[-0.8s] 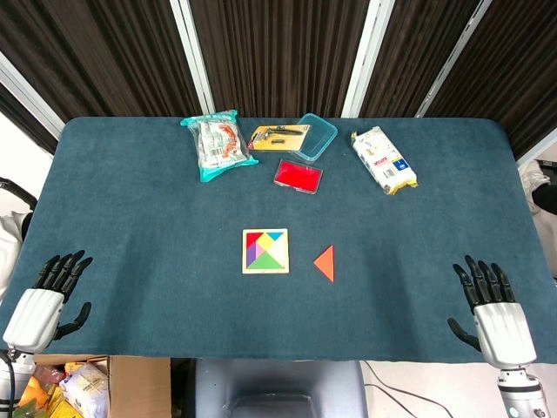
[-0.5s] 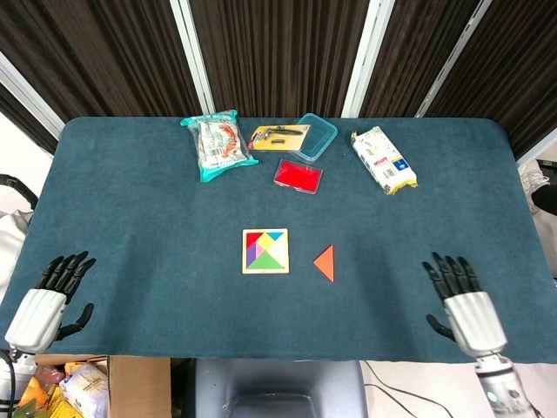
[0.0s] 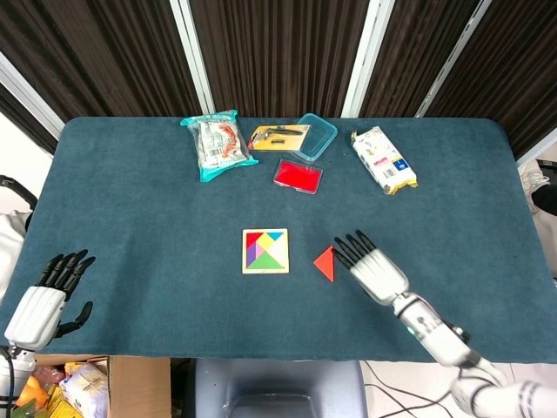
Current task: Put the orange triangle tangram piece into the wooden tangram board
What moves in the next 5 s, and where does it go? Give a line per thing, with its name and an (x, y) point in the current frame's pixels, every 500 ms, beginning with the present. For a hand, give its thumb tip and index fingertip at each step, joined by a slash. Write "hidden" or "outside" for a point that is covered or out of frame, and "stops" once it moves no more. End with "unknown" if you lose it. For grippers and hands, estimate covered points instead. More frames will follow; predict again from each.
orange triangle tangram piece: (326, 263) (326, 263) (326, 263) (327, 267) (329, 271) (326, 269) (311, 254) (296, 242) hidden hidden hidden
left robot hand: (91, 303)/(94, 258) (87, 303)/(91, 258) (82, 300)/(83, 254) stops
right robot hand: (344, 271)/(333, 250) (328, 259)/(319, 228) (321, 259)/(310, 233) (320, 259)/(308, 234) (320, 259)/(307, 235) (318, 254)/(306, 227) (303, 239)/(290, 210) (275, 235)/(257, 204) (260, 242)/(238, 214) (263, 244)/(242, 217) (265, 245)/(244, 218)

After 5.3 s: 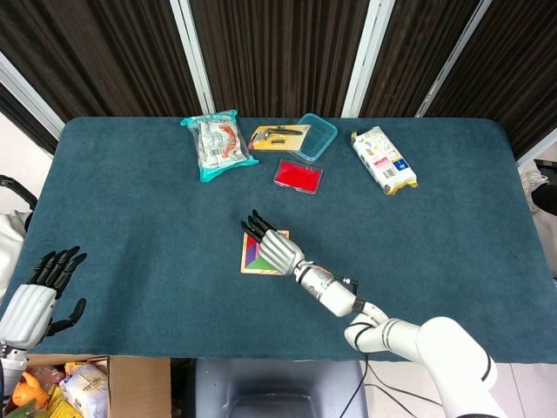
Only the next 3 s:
right robot hand: (264, 248)/(242, 222) (264, 248)/(242, 222) (266, 248)/(245, 221) (272, 247)/(252, 219) (273, 248)/(252, 220) (273, 248)/(254, 219) (342, 255)/(328, 221)

